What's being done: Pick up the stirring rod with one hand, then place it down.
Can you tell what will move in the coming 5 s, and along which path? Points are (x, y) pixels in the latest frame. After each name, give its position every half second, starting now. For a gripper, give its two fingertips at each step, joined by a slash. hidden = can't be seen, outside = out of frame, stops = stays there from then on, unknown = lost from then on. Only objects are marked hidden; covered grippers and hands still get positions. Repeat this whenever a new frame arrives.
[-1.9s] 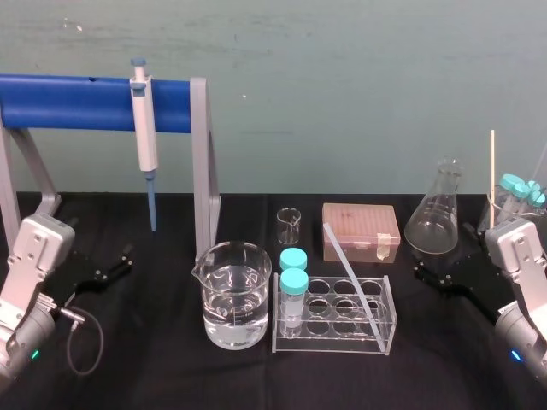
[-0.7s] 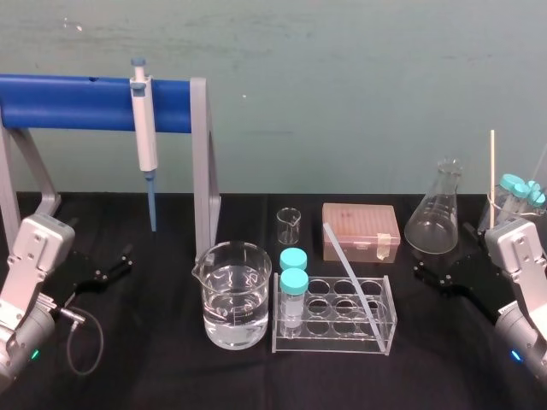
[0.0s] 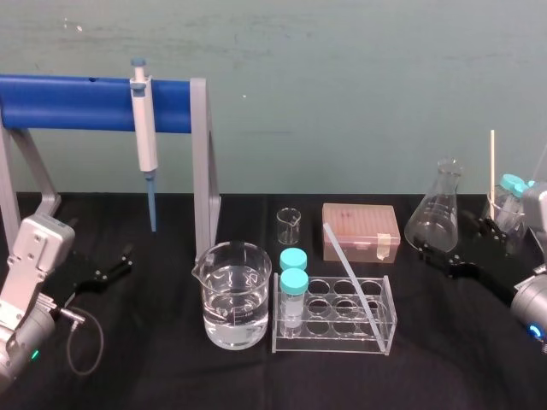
white translucent stirring rod: (355, 287) (355, 287) (355, 287) (355, 287) (355, 287) (355, 287) (356, 286) (356, 286) (359, 271) (375, 230) (395, 184)
robot's right gripper: (414, 235)/(458, 216) (367, 254)/(404, 227) (340, 276)/(373, 244) (325, 271)/(356, 240) (319, 272)/(349, 241) (322, 268)/(346, 243) (330, 261)/(340, 250) (337, 257)/(339, 255) (342, 240)/(345, 237) (368, 221)/(371, 218) (395, 151)/(398, 149)

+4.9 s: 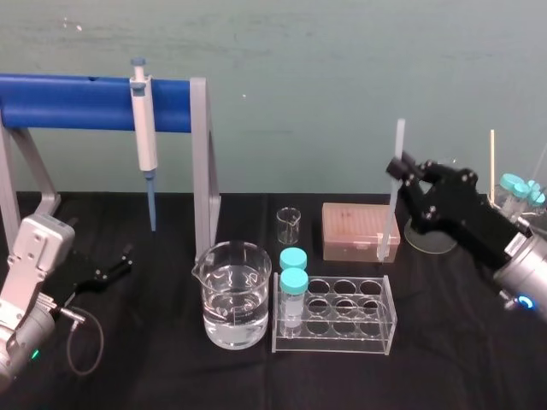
white translucent stirring rod: (392, 190) (394, 181) (393, 179) (392, 181) (391, 181) (389, 182) (388, 183) (390, 184) (390, 184) (388, 190) (385, 228)
robot's right gripper: (392, 159)/(395, 157) (395, 143)/(399, 141) (391, 147)/(395, 144) (391, 148)/(394, 145) (389, 149)/(393, 146) (387, 151)/(391, 148) (386, 153)/(390, 150) (387, 153)/(391, 151) (387, 153)/(391, 151) (386, 162)/(389, 159) (384, 203)/(387, 201)

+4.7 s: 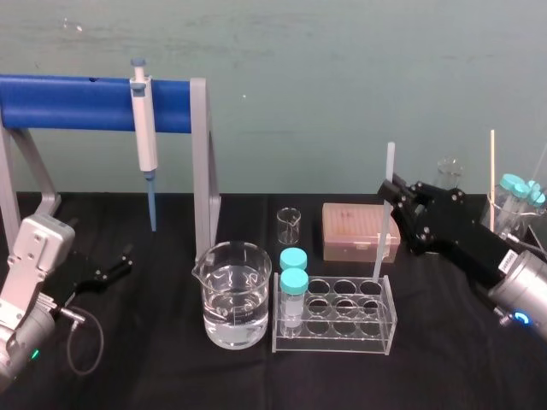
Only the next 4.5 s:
white translucent stirring rod: (385, 212) (385, 239) (380, 249) (375, 262) (371, 274) (368, 278) (362, 282) (356, 286) stops
robot's right gripper: (382, 182)/(385, 180) (383, 211)/(386, 208) (379, 221)/(381, 219) (369, 237)/(371, 234) (365, 249)/(367, 247) (365, 251)/(367, 248) (358, 253)/(369, 241) (349, 260)/(375, 233) (366, 231)/(404, 204) (416, 253)/(462, 243)

